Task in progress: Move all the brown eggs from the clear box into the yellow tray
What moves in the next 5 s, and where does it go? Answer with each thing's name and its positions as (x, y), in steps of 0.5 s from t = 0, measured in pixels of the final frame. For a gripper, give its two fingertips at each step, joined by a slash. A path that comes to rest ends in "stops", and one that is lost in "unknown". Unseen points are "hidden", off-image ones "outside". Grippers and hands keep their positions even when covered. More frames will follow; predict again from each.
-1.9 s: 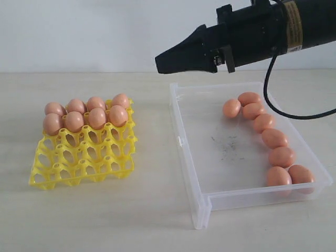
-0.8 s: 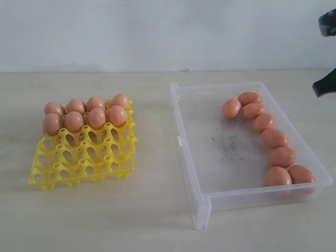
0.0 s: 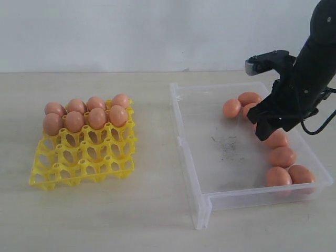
brown egg: (275, 139) (275, 140) (271, 141) (218, 85) (104, 68) (46, 96) hidden (81, 75) (36, 79) (40, 98) (44, 118)
robot's right gripper: (260, 136)/(282, 128) (260, 144)/(278, 131) (260, 148)/(274, 138) (213, 81)/(229, 75) (94, 82)/(107, 67) (59, 140)/(75, 134) (108, 95)/(126, 85) (56, 74)/(78, 68) (35, 76)/(57, 64) (42, 119)/(58, 107) (36, 127)/(52, 115)

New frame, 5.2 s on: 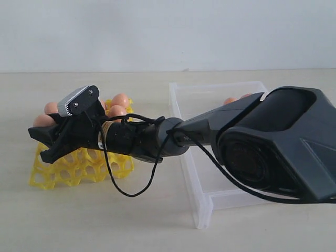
brown egg: (45, 126) (47, 127) (50, 129) (50, 132) (49, 136) stops
robot's right gripper: (33, 130)/(48, 118) (35, 131)/(51, 119) (40, 133)/(55, 121) (41, 134)/(57, 122) (41, 134)/(57, 121) (32, 117)/(50, 103) (35, 92)/(35, 92) (75, 47)/(75, 47) (87, 24)/(87, 24) outside (320, 24)/(320, 24)

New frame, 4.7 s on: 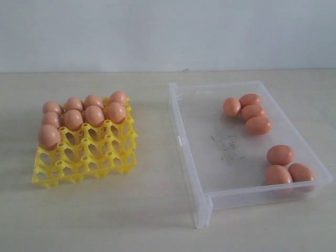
brown egg: (280, 155) (280, 155) (281, 155) (284, 153) (286, 151) (272, 143) (234, 127) (195, 110) (137, 82) (91, 102) (79, 97)
brown egg: (279, 177) (279, 177) (279, 177) (282, 177) (285, 177) (287, 176) stops
robot's right gripper: outside (251, 116)/(253, 114) (273, 154)/(280, 134) (273, 160)/(277, 142) (281, 162)/(281, 137) (281, 158)/(282, 139) (228, 132)/(239, 118) (183, 108)/(197, 100) (129, 83)/(141, 74) (80, 101)/(94, 89) (44, 93)/(60, 96)

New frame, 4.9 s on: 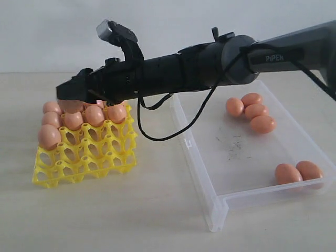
brown egg: (71, 99) (114, 91) (114, 87) (98, 97) (85, 97) (71, 110) (69, 118) (70, 124) (70, 130) stops
robot's right gripper: (60, 93)/(78, 93) (108, 121)/(125, 112) (118, 67)/(138, 58) (94, 114)/(112, 100) (64, 92)/(84, 80) (61, 108)/(75, 100) (68, 125)/(83, 117) (65, 129)/(80, 121) (64, 132)/(78, 124) stops

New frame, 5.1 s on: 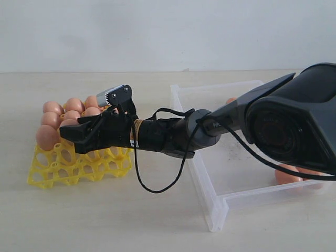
brown egg: (288, 175) (288, 175) (288, 175) (288, 175) (288, 175) (288, 175) (287, 175) (285, 176) (283, 178) (244, 145) (181, 91)
robot's right gripper: (63, 132)/(78, 124) (59, 130)/(79, 119) (74, 108)/(74, 108) (191, 72)/(191, 72) (281, 93)/(281, 93) (263, 156)/(283, 148) (266, 170)/(292, 161) (265, 177)/(292, 167) (267, 186)/(287, 179) (230, 114)/(249, 109) (149, 66)/(169, 58)

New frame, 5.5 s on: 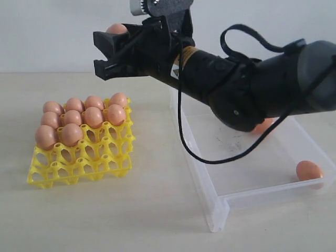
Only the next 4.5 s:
brown egg: (118, 37) (115, 96) (90, 107) (93, 119) (96, 125) (95, 129) (94, 132) stops
robot's right gripper: (98, 38)/(120, 31) (97, 97)/(115, 88) (74, 108)/(90, 99) (78, 120)/(93, 112) (82, 127)/(96, 118) (81, 127)/(97, 118) (73, 114)/(94, 104) (103, 110)/(104, 110) (184, 85)/(184, 85) (284, 112)/(284, 112)

